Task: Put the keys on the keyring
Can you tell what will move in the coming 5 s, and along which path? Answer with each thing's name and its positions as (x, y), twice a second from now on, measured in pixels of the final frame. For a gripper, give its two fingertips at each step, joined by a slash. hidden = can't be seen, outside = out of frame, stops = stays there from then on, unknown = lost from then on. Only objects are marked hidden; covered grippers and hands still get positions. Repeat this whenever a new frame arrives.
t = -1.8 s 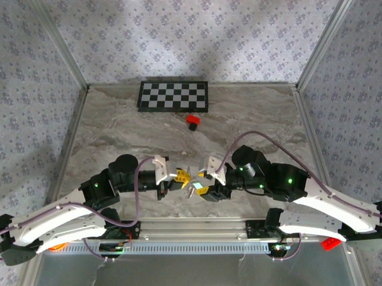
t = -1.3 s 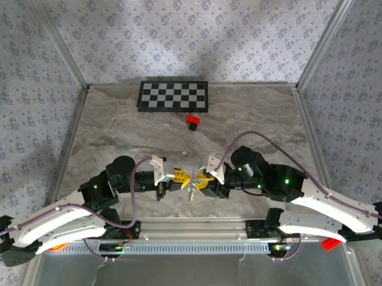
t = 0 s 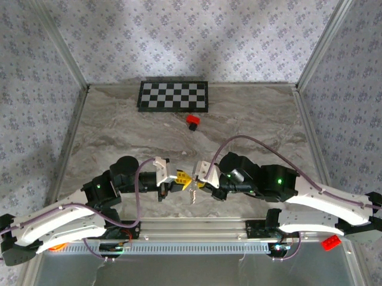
robot's left gripper: (191, 179)/(191, 179) (191, 180)/(191, 180) (191, 180)/(191, 180) (192, 177)/(192, 177) (191, 177)/(191, 177) (190, 178)/(190, 178) (188, 180)/(188, 180) (188, 181)/(188, 181) (183, 174)/(185, 181) (188, 174)/(190, 183) (190, 177)/(190, 180)
robot's right gripper: (198, 183)/(199, 181) (198, 186)/(199, 183) (205, 188)/(209, 173) (196, 187)/(198, 174) (195, 185)/(197, 177) (194, 182)/(195, 179) (191, 184)/(191, 180) (191, 183)/(191, 183) stops

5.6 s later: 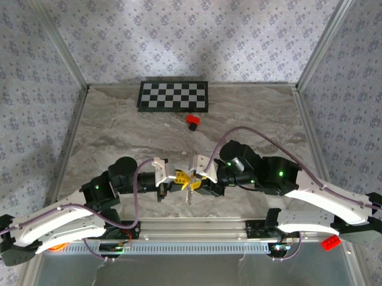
robot's right gripper: (191, 185)/(192, 177) (193, 185)/(194, 176) (192, 183)/(192, 177) (195, 183)/(195, 179) (196, 181)/(196, 181) (199, 178)/(199, 178) (198, 181)/(198, 181) (197, 181)/(198, 181) (200, 184)/(201, 177) (199, 181)/(200, 174) (198, 182)/(199, 173)

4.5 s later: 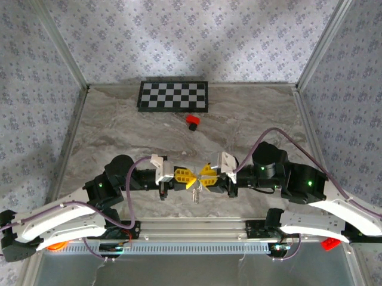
robot's left gripper: (196, 177)/(196, 177) (196, 177)/(196, 177) (196, 176)/(196, 177) (191, 170)/(193, 177) (192, 170)/(193, 177) (192, 170)/(194, 177) (195, 173)/(195, 175) (192, 175)/(192, 175) (194, 176)/(194, 176) (198, 176)/(198, 176) (196, 172)/(197, 175)

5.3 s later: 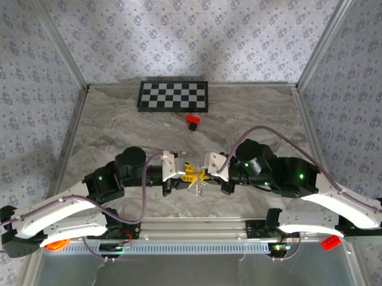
metal keyring holder: (199, 182) (197, 184) (195, 185) (196, 182) (194, 184) stops
robot's left gripper: (196, 172)/(197, 176) (195, 169)/(196, 173) (196, 173)/(196, 173) (195, 173)/(195, 173) (191, 174)/(191, 174) stops
robot's right gripper: (200, 174)/(200, 174) (200, 175)/(200, 175) (200, 175)/(200, 175) (200, 175)/(201, 174) (203, 176)/(205, 165) (205, 180)/(207, 168) (200, 181)/(200, 175) (199, 178)/(199, 178) (199, 180)/(199, 179) (199, 180)/(199, 180) (203, 189)/(204, 177)

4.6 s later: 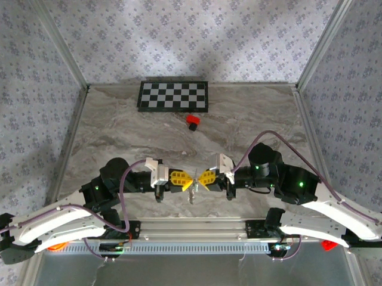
robot's left gripper: (192, 179)/(192, 179) (191, 177)/(191, 177) (191, 177)/(191, 177) (191, 177)/(191, 177) (188, 171)/(190, 182) (186, 171)/(188, 181) (193, 172)/(194, 180) (196, 176)/(196, 176) (194, 177)/(194, 177) (192, 177)/(192, 178) (191, 179)/(191, 179)
robot's right gripper: (199, 180)/(199, 180) (202, 190)/(203, 176) (197, 181)/(199, 171) (195, 179)/(196, 178) (198, 179)/(198, 179) (201, 176)/(201, 176) (202, 179)/(202, 179) (201, 179)/(201, 179) (199, 179)/(199, 177) (197, 183)/(197, 179) (196, 182)/(196, 182)

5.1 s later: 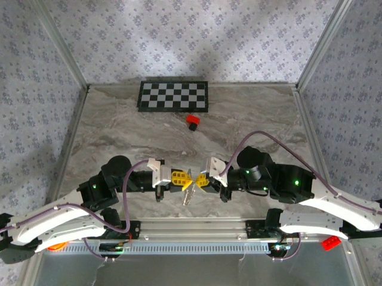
key with green tag: (193, 187) (194, 189) (196, 191) (196, 193) (195, 193) (195, 193) (194, 191) (193, 188) (198, 182) (199, 177) (201, 172)
robot's left gripper: (192, 179)/(192, 179) (192, 180)/(192, 180) (193, 183)/(193, 183) (194, 187)/(194, 187) (191, 186)/(191, 186) (191, 184)/(191, 184) (190, 183)/(190, 183) (190, 182)/(190, 182) (187, 180)/(187, 181) (188, 178)/(188, 178) (192, 175)/(192, 175)
robot's right gripper: (196, 182)/(196, 182) (195, 183)/(195, 182) (196, 187)/(196, 186) (195, 189)/(195, 185) (197, 193)/(198, 182) (197, 196)/(198, 184) (194, 197)/(195, 186) (190, 194)/(191, 185) (194, 185)/(195, 183) (197, 179)/(197, 179) (198, 175)/(199, 174)

